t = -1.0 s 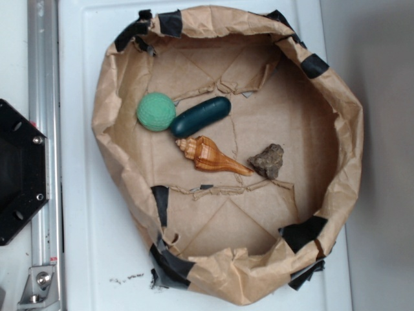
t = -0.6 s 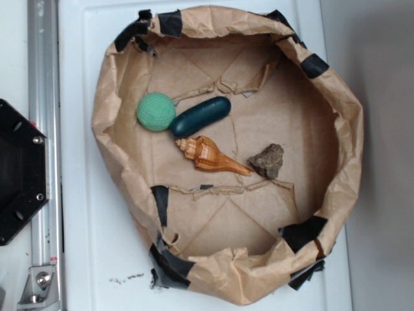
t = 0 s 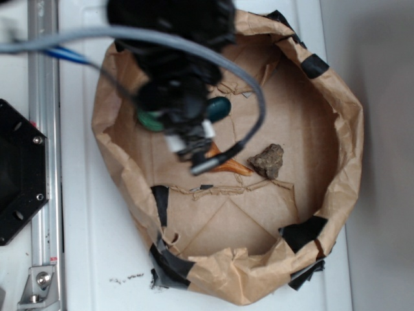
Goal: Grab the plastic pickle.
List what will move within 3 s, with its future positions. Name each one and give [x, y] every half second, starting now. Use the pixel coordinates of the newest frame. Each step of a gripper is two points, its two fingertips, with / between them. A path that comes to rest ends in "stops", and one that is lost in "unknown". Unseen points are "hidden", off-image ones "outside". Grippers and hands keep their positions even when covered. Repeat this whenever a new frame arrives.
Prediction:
dark green plastic pickle: [201, 117] [203, 118] [217, 121] [217, 116] [217, 116] [241, 116] [266, 120]
green textured ball: [156, 111] [158, 115] [168, 113] [170, 113] [170, 113] [165, 113] [165, 114]
orange spiral seashell: [210, 156] [211, 158] [184, 156] stops
black robot gripper: [164, 81]/[189, 146] [173, 90]/[208, 158] [188, 98]/[224, 150] [196, 104]/[219, 140] [197, 105]/[219, 141] [221, 99]/[237, 144] [242, 94]/[250, 152]

